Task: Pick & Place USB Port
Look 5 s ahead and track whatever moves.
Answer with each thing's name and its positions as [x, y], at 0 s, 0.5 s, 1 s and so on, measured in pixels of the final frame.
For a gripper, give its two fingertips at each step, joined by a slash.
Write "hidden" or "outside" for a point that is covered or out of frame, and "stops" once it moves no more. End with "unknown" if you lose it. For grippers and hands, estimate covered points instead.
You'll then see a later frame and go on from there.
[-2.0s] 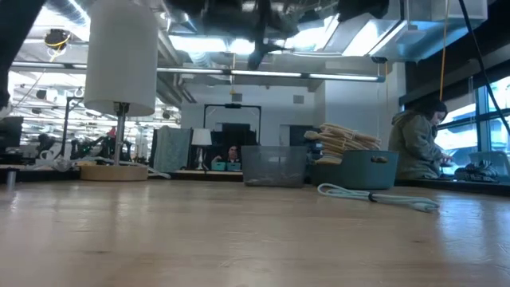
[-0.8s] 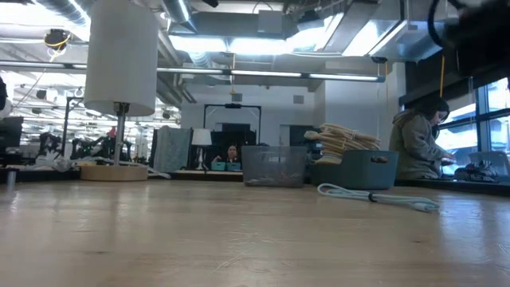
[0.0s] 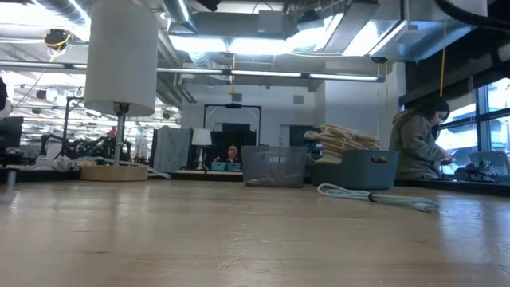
robot's left gripper: [213, 10]/[216, 3] [213, 15]/[216, 8] [213, 14]/[216, 7] [213, 14]/[216, 7] [214, 14]/[217, 6] outside outside outside outside outside outside
robot's right gripper: outside outside outside outside [384, 8]/[384, 8] outside outside outside outside outside outside

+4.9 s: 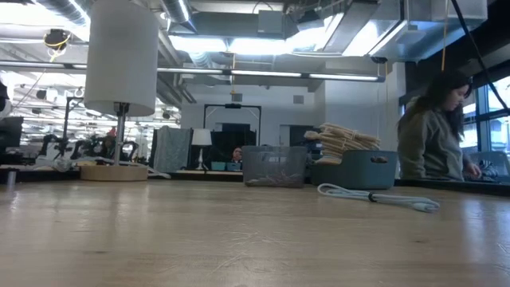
translucent grey bin: [274, 166] [274, 166] [274, 166] [274, 166] [274, 166] [273, 163] [271, 159] [269, 155] [271, 165] stops
robot's left gripper: outside outside [263, 27]/[263, 25] [277, 93]/[278, 92] [274, 132]/[275, 131] [271, 155]/[272, 154] [270, 172]/[271, 171] [277, 162]/[282, 158] [275, 160]/[285, 152] [278, 140]/[288, 131] [272, 38]/[277, 24]
robot's right gripper: outside [347, 16]/[352, 34] [366, 21]/[372, 32] [361, 16]/[367, 28] stops

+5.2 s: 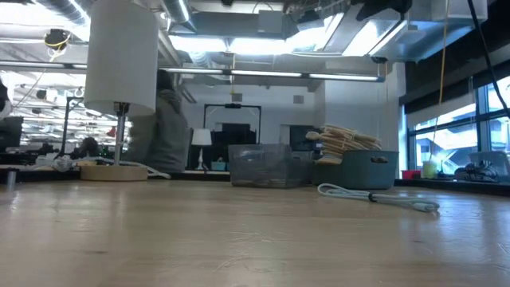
robot's right gripper: [354, 6]/[358, 21] [381, 25]/[385, 46] [355, 93]/[370, 115] [367, 140]/[384, 161] [362, 187]/[373, 196] [360, 154]/[368, 165] [364, 172]/[374, 178] [371, 199]/[378, 202] [377, 190]/[377, 190] [364, 71]/[364, 71] outside

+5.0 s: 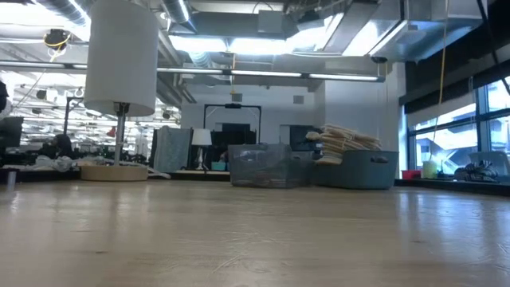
coiled white USB cable: hidden hidden hidden hidden hidden hidden hidden [259, 57] [272, 113] [274, 145] [275, 164]
robot's left gripper: outside outside outside outside outside outside outside [273, 57]/[273, 57] [282, 113]/[282, 113] [279, 139]/[279, 139] [281, 148]/[284, 145]
robot's right gripper: outside outside outside outside outside outside [359, 15]/[367, 24] [365, 29]/[374, 35] stops

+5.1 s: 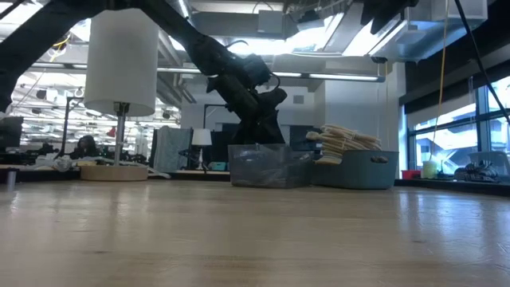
coiled white USB cable: [275, 167] [275, 169] [275, 170] [275, 171] [275, 171] [275, 171] [275, 171] [275, 171] [279, 171] [283, 171] [285, 171]
translucent grey bin: [270, 166] [270, 166] [270, 166] [270, 166] [270, 166] [270, 166] [270, 166] [270, 166] [276, 166] [283, 166] [286, 167]
robot's left gripper: [280, 149]/[285, 144] [293, 94]/[298, 83] outside outside outside outside [176, 94]/[176, 94] [239, 155]/[239, 155] [287, 156]/[287, 156] [300, 132]/[300, 132] outside
robot's right gripper: [364, 26]/[373, 34] [364, 26]/[373, 34] [359, 22]/[366, 30] outside outside outside outside outside outside outside [457, 90]/[457, 90]

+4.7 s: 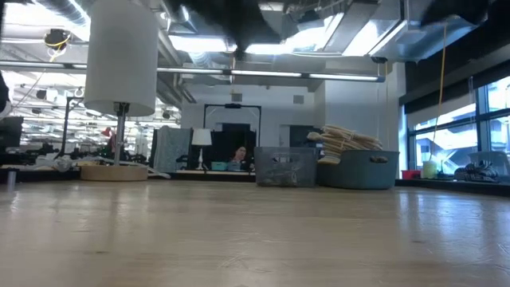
robot's left gripper: [287, 56]/[287, 56] outside outside outside outside outside outside [151, 10]/[151, 10] [145, 74]/[145, 74] [138, 126]/[138, 126] [139, 137]/[139, 137]
robot's right gripper: [417, 23]/[417, 23] [465, 120]/[465, 120] [413, 130]/[413, 130] [398, 151]/[398, 151] [383, 162]/[383, 162] [377, 84]/[377, 84] outside outside [365, 64]/[365, 64] [373, 116]/[373, 116] [388, 148]/[388, 148]

